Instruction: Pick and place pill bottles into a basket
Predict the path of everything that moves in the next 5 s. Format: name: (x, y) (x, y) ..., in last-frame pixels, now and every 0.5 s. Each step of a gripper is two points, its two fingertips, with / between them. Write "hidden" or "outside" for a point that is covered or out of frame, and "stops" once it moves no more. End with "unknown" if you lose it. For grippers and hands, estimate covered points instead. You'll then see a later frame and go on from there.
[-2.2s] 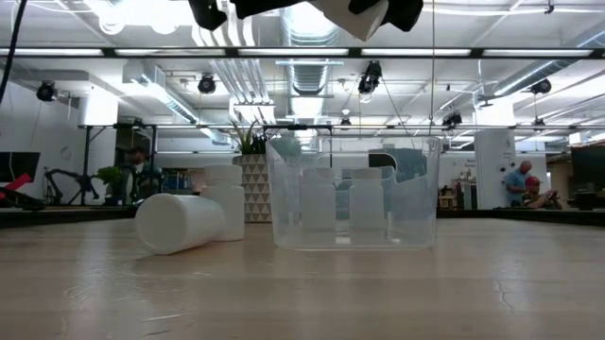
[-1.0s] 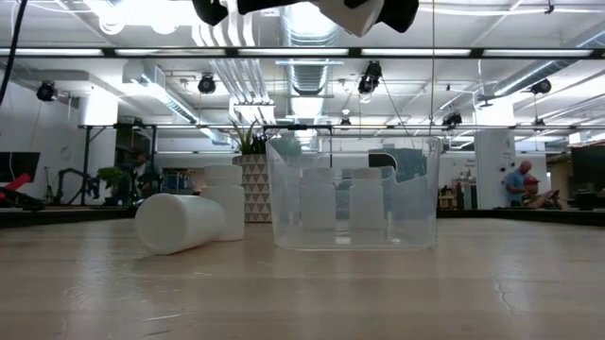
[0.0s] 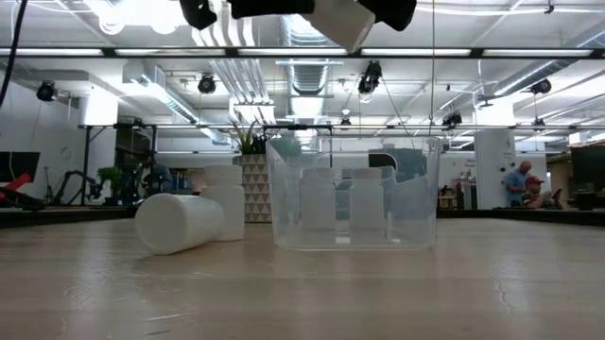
white pill bottle: (333, 14) (324, 20) (316, 25) (313, 22) (311, 23) (316, 44) (325, 69) (316, 100) (314, 134) (312, 162) (312, 169)
robot's left gripper: outside/(315, 2) (322, 18)/(311, 28) (317, 8)/(306, 11) (313, 3)/outside (303, 21)/(297, 11) (318, 35)/(314, 25) (327, 64)/(324, 50) (323, 85)/(321, 75) (316, 135)/(314, 128) (318, 149)/(315, 144) (320, 153)/(314, 148)
robot's right gripper: outside/(345, 29) outside/(377, 5) outside outside outside (445, 16)/(445, 16) (452, 39)/(452, 39) (454, 54)/(454, 54) (453, 62)/(453, 62) (454, 64)/(454, 64) (455, 67)/(455, 67)

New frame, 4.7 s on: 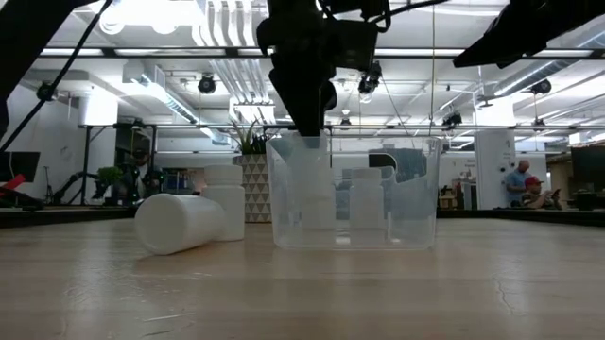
white pill bottle: (311, 170) (313, 169) (315, 179) (318, 189) (316, 194) stops
robot's left gripper: (317, 155)/(313, 150) (323, 155)/(314, 151) (327, 168)/(314, 166) (328, 174)/(315, 174) (324, 184)/(311, 184) (331, 183)/(310, 183) (341, 110)/(323, 99) (315, 43)/(302, 29) (251, 68)/(243, 50) (204, 69)/(200, 28) (171, 111)/(193, 70)
robot's right gripper: (454, 65)/(454, 65) (455, 68)/(455, 68) (455, 68)/(455, 68) (457, 71)/(457, 71) (457, 72)/(457, 72) (458, 72)/(458, 72) (458, 72)/(458, 72) (455, 67)/(455, 67) (455, 73)/(455, 73) (456, 69)/(456, 69) (459, 84)/(459, 84)

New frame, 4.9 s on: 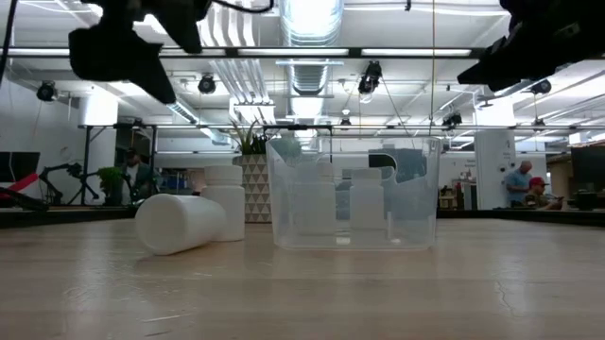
white pill bottle: (314, 198) (314, 198) (314, 198) (314, 198) (314, 198) (314, 198) (321, 198) (327, 198) (333, 198) stops
white pill bottle: (181, 223) (181, 223) (181, 223) (181, 223) (180, 223) (181, 223) (217, 162) (253, 101) (286, 50) (308, 43) (330, 36)
clear plastic basket: (354, 193) (354, 193) (354, 193) (354, 193) (354, 193) (354, 193) (364, 193) (374, 193) (382, 193) stops
robot's left gripper: (171, 97)/(191, 51) (177, 137)/(203, 115) (180, 152)/(218, 131) (170, 172)/(212, 158) (159, 217)/(199, 215) (167, 242)/(204, 244) (176, 237)/(196, 237) (264, 103)/(285, 77) (276, 87)/(287, 68) (303, 96)/(302, 99) (329, 62)/(329, 61)
robot's right gripper: (458, 80)/(458, 80) (459, 85)/(459, 85) (460, 88)/(460, 88) (461, 91)/(461, 91) (462, 94)/(462, 94) (463, 98)/(463, 98) (465, 101)/(465, 101) (463, 93)/(463, 93) (468, 62)/(468, 62) (470, 29)/(470, 29) (453, 22)/(453, 22)

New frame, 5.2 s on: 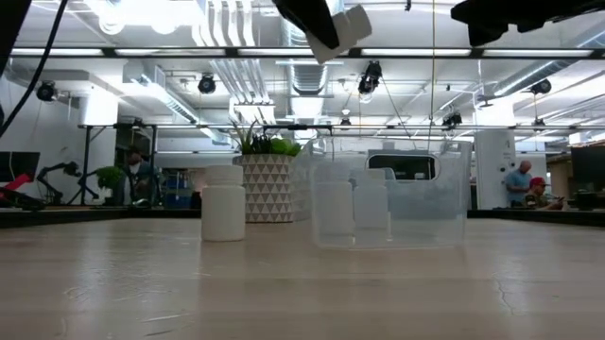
white pill bottle: (338, 33) (339, 31) (340, 31) (343, 29) (349, 22) (357, 15) (359, 16) (361, 18) (364, 23) (375, 41) (387, 59)
robot's left gripper: (333, 48)/(334, 46) (334, 47)/(335, 43) (334, 47)/(335, 44) (337, 46)/(338, 42) (343, 41)/(344, 36) (353, 34)/(354, 27) (356, 31)/(358, 23) (358, 29)/(359, 22) (346, 40)/(347, 30) (314, 26)/(315, 17) outside
robot's right gripper: (453, 15)/(452, 15) (425, 36)/(413, 42) (399, 16)/(382, 24) (383, 7)/(370, 13) (379, 1)/(368, 7) (378, 1)/(367, 7) (377, 2)/(369, 6) (377, 3)/(370, 6) (381, 12)/(374, 15) (399, 43)/(391, 45) (403, 45)/(394, 48)

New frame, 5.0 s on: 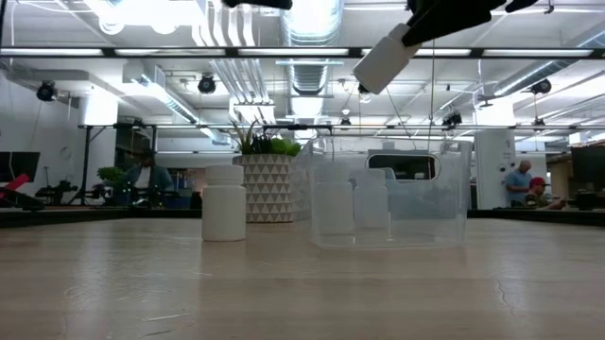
white pill bottle: (387, 59) (395, 69) (387, 83) (372, 95) (371, 93) (371, 92) (375, 96) (379, 99) (385, 127) (391, 154) (395, 177)
robot's left gripper: outside (239, 27)/(236, 13) (227, 44)/(222, 30) (201, 62)/(193, 51) (169, 56)/(151, 42) (157, 73)/(133, 61) (147, 68)/(123, 57) (144, 90)/(120, 79) (145, 98)/(121, 88) (146, 105)/(121, 97) (146, 112)/(122, 105)
robot's right gripper: (403, 45)/(394, 48) (413, 59)/(403, 66) (398, 65)/(389, 71) (384, 74)/(376, 80) (381, 75)/(374, 81) (381, 74)/(373, 80) (383, 74)/(375, 81) (388, 81)/(380, 88) (401, 105)/(393, 112) (391, 140)/(382, 146) (398, 158)/(388, 162)

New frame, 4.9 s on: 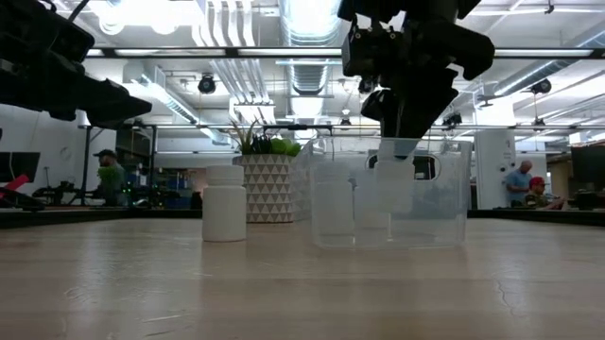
white pill bottle: (395, 177) (396, 180) (398, 181) (398, 181) (396, 184) (391, 196) stops
robot's left gripper: (146, 113)/(122, 105) (146, 111)/(122, 103) (146, 110)/(122, 102) (146, 110)/(122, 102) (146, 110)/(122, 102) (146, 112)/(122, 104) (146, 113)/(121, 105) (146, 113)/(121, 105) (146, 114)/(121, 107) (150, 100)/(126, 89) (164, 80)/(142, 69)
robot's right gripper: (398, 158)/(388, 162) (398, 160)/(389, 164) (401, 161)/(392, 166) (401, 161)/(392, 166) (398, 162)/(390, 167) (392, 177)/(384, 181) (395, 175)/(383, 181) (384, 158)/(372, 168) (353, 122)/(341, 135) (316, 72)/(305, 88) (337, 18)/(326, 36)

